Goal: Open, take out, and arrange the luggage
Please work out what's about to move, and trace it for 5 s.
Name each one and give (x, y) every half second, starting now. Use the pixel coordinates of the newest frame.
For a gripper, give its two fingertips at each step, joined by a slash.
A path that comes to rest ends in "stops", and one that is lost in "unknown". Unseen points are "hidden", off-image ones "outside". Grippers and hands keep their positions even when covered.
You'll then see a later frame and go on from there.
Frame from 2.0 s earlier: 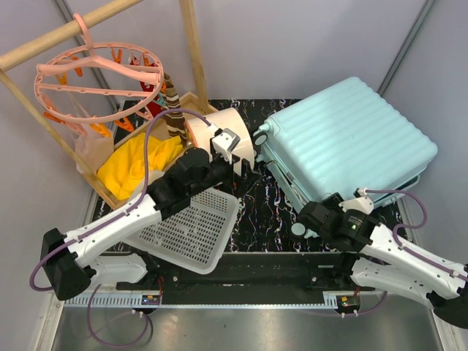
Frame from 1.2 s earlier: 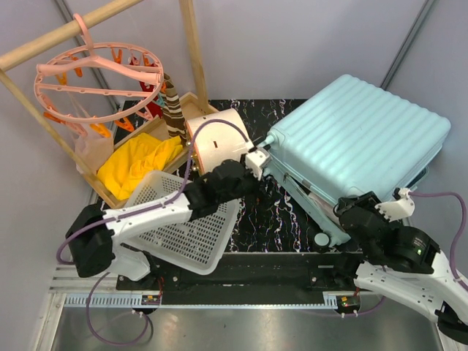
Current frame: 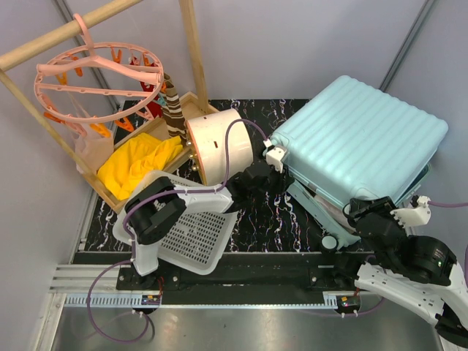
mint green suitcase: (355, 158) (355, 158) (354, 158) (354, 158) (355, 156) (353, 149) (348, 140) (342, 132) (336, 129) stops
cream round drawer box: (220, 147) (220, 147) (220, 147) (220, 147) (218, 142) (217, 137) (216, 134) stops
pink garment: (351, 190) (351, 190) (351, 190) (351, 190) (351, 190) (351, 189) (352, 186) (354, 181) (355, 177) stops
white garment: (351, 197) (351, 197) (351, 197) (351, 197) (351, 197) (352, 197) (353, 196) (356, 192) (357, 189) stops
robot's left gripper: (289, 177)/(294, 180) (290, 177)/(290, 177) (281, 172)/(281, 172) (267, 160)/(267, 160) (254, 151)/(273, 159) (256, 151)/(276, 165) (266, 140)/(288, 163) (284, 120)/(306, 148) (290, 117)/(315, 143) (289, 108)/(315, 130) (294, 107)/(312, 122)
robot's right gripper: (353, 200)/(362, 211) (353, 200)/(362, 211) (354, 199)/(362, 210) (355, 196)/(363, 207) (357, 188)/(370, 197) (356, 158)/(373, 166) (335, 123)/(354, 130) (319, 107)/(338, 113) (298, 98)/(317, 103) (291, 99)/(309, 105) (290, 99)/(307, 106)

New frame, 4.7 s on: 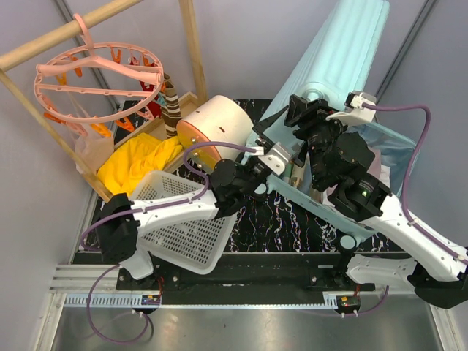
robot's left gripper: (290, 107)/(315, 129) (295, 108)/(309, 120) (294, 108)/(308, 120) (298, 112)/(312, 124) (288, 102)/(303, 112) (265, 92)/(280, 100) (250, 89)/(266, 96) (251, 90)/(267, 97) stops
robot's right gripper: (289, 99)/(307, 105) (291, 99)/(309, 106) (282, 108)/(307, 112) (293, 126)/(321, 126) (329, 112)/(359, 115) (290, 58)/(325, 59) (337, 75)/(358, 89) (346, 56)/(357, 67) (338, 50)/(342, 62) (321, 42)/(324, 52) (320, 39)/(320, 39)

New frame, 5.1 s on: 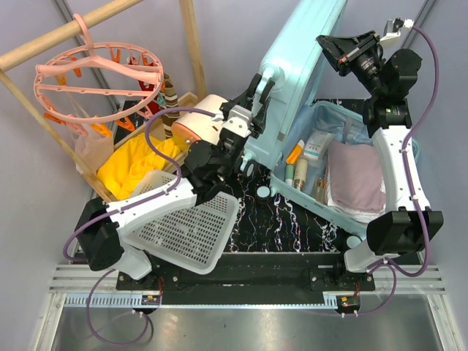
cream round drawer box: (208, 132) (208, 132) (210, 132) (211, 134) (211, 135) (211, 135) (211, 137) stops
pink garment: (356, 175) (356, 175) (356, 175) (356, 175) (356, 175) (356, 175) (356, 175) (356, 175) (356, 175) (356, 178) (358, 187)
white garment: (359, 187) (359, 187) (359, 187) (359, 187) (359, 187) (359, 187) (359, 187) (359, 187) (359, 187) (359, 190) (359, 198)
robot's left gripper: (255, 90)/(270, 98) (253, 100)/(279, 118) (264, 123)/(289, 143) (265, 102)/(298, 116) (262, 70)/(297, 84) (285, 74)/(301, 82) (270, 72)/(285, 78) (265, 72)/(280, 78) (264, 72)/(279, 78) (268, 72)/(282, 80) (277, 70)/(290, 79)
robot's right gripper: (319, 39)/(319, 39) (330, 34)/(330, 34) (339, 31)/(339, 31) (339, 38)/(339, 38) (342, 43)/(342, 43) (349, 55)/(349, 55) (322, 115)/(345, 117) (287, 174)/(306, 172) (280, 187)/(301, 181) (285, 193)/(285, 193) (286, 197)/(286, 197)

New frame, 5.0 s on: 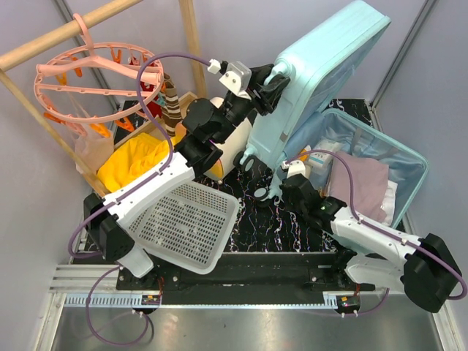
mint green suitcase: (336, 129) (340, 131) (344, 129) (346, 126) (348, 122) (349, 119) (346, 117) (341, 116) stops
cream round drawer box: (214, 140) (216, 142) (221, 138) (221, 130) (220, 121) (219, 113) stops
pink garment: (358, 187) (356, 190) (356, 191) (354, 187) (352, 182) (350, 178) stops
white garment: (359, 199) (358, 203) (355, 203) (352, 198) (349, 191) (347, 185) stops
wooden clothes rack with pink hanger: (113, 99) (113, 99) (113, 99) (110, 101) (106, 103) (102, 105) stops
robot's left gripper: (277, 69)/(290, 79) (283, 52)/(295, 63) (289, 44)/(299, 55) (288, 39)/(297, 48) (283, 37)/(292, 45) (277, 33)/(287, 39) (263, 30)/(274, 34) (245, 61)/(266, 66) (253, 44)/(277, 57) (234, 150)/(259, 160) (225, 215)/(244, 224)
robot's right gripper: (286, 197)/(287, 196) (287, 188)/(288, 188) (286, 179)/(287, 179) (284, 165)/(285, 165) (287, 151)/(288, 151) (282, 139)/(302, 141) (284, 90)/(304, 92) (275, 82)/(295, 84) (278, 90)/(301, 91) (308, 137)/(333, 142) (309, 158)/(332, 164)

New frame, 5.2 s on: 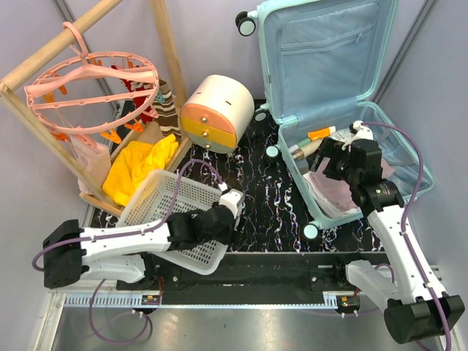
white perforated basket: (180, 222) (213, 218) (225, 217) (232, 214) (238, 210) (244, 203) stops
pink garment: (350, 175) (350, 175) (350, 175) (350, 175) (350, 175) (350, 175) (350, 174) (335, 177) (306, 184) (286, 190) (270, 193)
robot's left gripper: (229, 228)/(246, 236) (266, 215)/(278, 220) (290, 195)/(301, 198) (283, 188)/(298, 193) (286, 226)/(298, 231) (290, 216)/(299, 219) (277, 197)/(299, 208) (234, 183)/(257, 190) (213, 181)/(235, 186) (201, 183)/(223, 187) (197, 186)/(220, 189)
robot's right gripper: (308, 158)/(331, 164) (312, 163)/(335, 169) (318, 175)/(337, 179) (314, 184)/(330, 186) (318, 187)/(331, 188) (315, 186)/(327, 186) (320, 185)/(320, 185) (303, 175)/(303, 175) (273, 185)/(273, 185) (248, 195)/(248, 195) (229, 188)/(229, 188)

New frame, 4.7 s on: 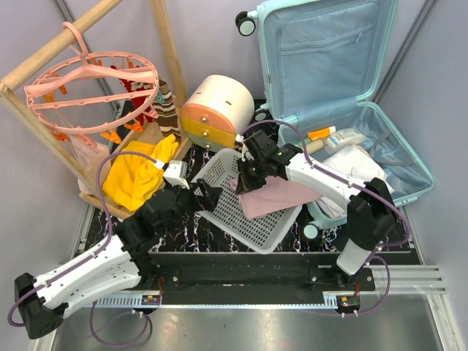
pink garment: (278, 192) (262, 193) (247, 194) stops
robot's left gripper: (198, 184)/(221, 188) (195, 186)/(218, 190) (191, 188)/(214, 191) (189, 189)/(213, 193) (182, 177)/(208, 183) (209, 137)/(234, 144) (232, 155)/(252, 163) (225, 153)/(245, 158) (223, 154)/(243, 160) (216, 159)/(237, 165) (212, 159)/(233, 166)
robot's right gripper: (238, 193)/(238, 193) (223, 185)/(223, 185) (213, 183)/(213, 183) (211, 185)/(226, 184) (267, 148)/(288, 148) (323, 152)/(341, 167) (356, 179)/(368, 196) (352, 168)/(363, 183) (324, 151)/(337, 163) (320, 166)/(330, 174) (325, 168)/(329, 171)

